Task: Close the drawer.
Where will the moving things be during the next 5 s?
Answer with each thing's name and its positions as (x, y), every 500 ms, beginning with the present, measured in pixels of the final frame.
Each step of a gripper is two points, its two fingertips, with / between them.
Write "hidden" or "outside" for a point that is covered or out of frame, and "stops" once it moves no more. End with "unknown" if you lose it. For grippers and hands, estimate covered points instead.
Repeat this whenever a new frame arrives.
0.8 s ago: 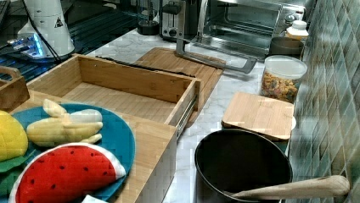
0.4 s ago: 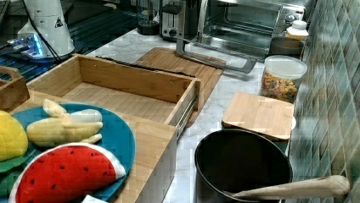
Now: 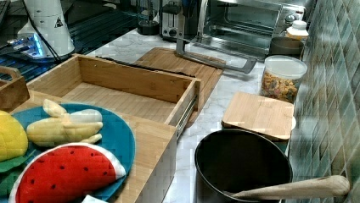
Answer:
wooden drawer with black handle: (119, 96) (119, 96) (119, 96) (119, 96) (119, 96) (112, 103) (101, 113) (87, 127) (72, 144) (65, 150) (65, 150)
black robot gripper: (186, 17)/(189, 16) (184, 32)/(188, 31) (183, 48)/(186, 47) (173, 58)/(176, 58) (163, 69)/(166, 69) (152, 78)/(155, 78) (141, 86)/(144, 86) (128, 97)/(133, 97) (115, 109)/(120, 109) (110, 114)/(115, 114) (110, 114)/(115, 114)

